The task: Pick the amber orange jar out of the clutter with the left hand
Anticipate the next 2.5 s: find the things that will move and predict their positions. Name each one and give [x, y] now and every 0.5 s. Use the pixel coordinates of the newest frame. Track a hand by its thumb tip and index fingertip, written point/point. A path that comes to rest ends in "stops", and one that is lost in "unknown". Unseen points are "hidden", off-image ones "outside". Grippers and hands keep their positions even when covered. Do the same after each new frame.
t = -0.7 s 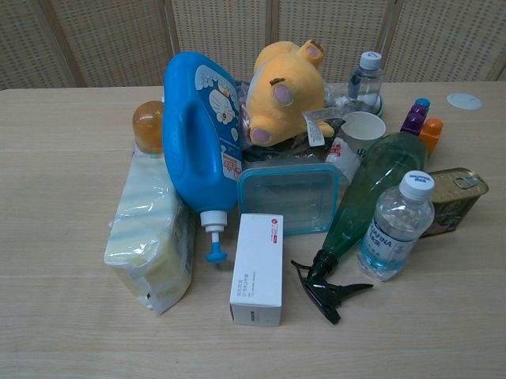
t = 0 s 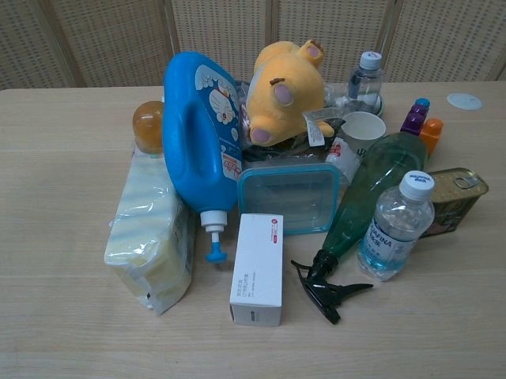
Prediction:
amber orange jar: [153, 128] [153, 128] [153, 128] [159, 129] [166, 102] [145, 25]
blue detergent pump bottle: [202, 142] [202, 142] [202, 142] [206, 141] [217, 141] [217, 142]
pale yellow plastic-wrapped pack: [153, 215] [153, 215] [153, 215] [157, 212] [168, 205] [167, 205]
left robot hand: outside [70, 122]/[100, 53] [123, 146]/[148, 87] [157, 163]/[180, 106] [168, 130]/[170, 75] [148, 55]/[157, 1]

